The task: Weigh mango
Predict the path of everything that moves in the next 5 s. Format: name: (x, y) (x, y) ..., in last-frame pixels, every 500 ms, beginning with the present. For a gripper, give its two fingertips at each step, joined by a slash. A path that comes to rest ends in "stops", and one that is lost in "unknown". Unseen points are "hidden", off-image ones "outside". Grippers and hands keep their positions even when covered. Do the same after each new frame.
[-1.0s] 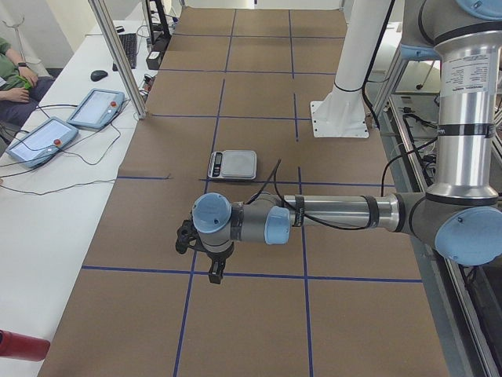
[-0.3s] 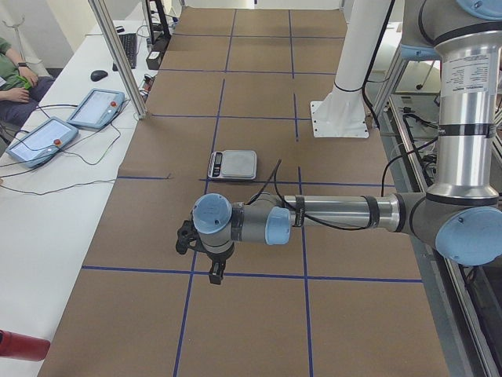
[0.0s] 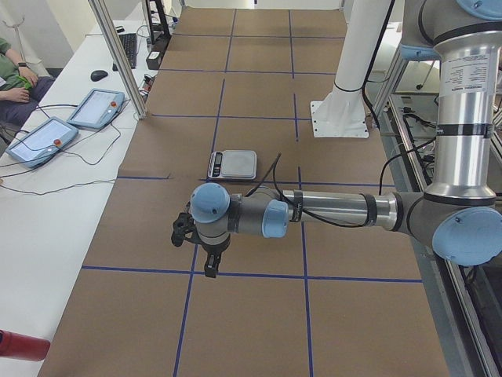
yellow mango: hidden (240, 214) (240, 214) (240, 214) (241, 213) (242, 212) (243, 210) (239, 192) (231, 165) (229, 151) (232, 154)
black robot gripper: (210, 276)/(213, 258) (205, 259)/(208, 241) (215, 243)/(218, 227) (227, 227)/(229, 213) (234, 222)/(236, 208) (238, 221)/(239, 207) (242, 220)/(243, 207) (237, 202)/(238, 189) (228, 174)/(229, 162) (226, 159)/(227, 148) (230, 162)/(231, 151)

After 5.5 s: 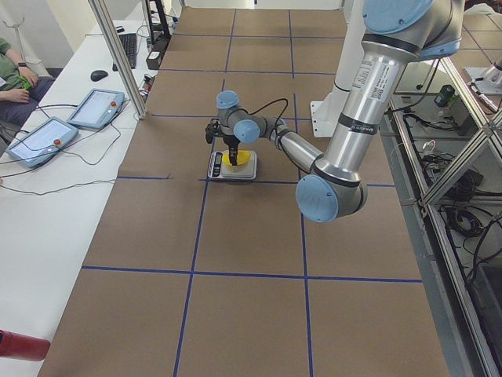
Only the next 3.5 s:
black robot gripper: (234, 165)/(235, 155) (222, 158)/(223, 148) (208, 160)/(209, 149) (196, 192)/(196, 180) (204, 273)/(208, 257) (207, 287)/(210, 269) (209, 288)/(212, 270) (210, 289)/(213, 270)

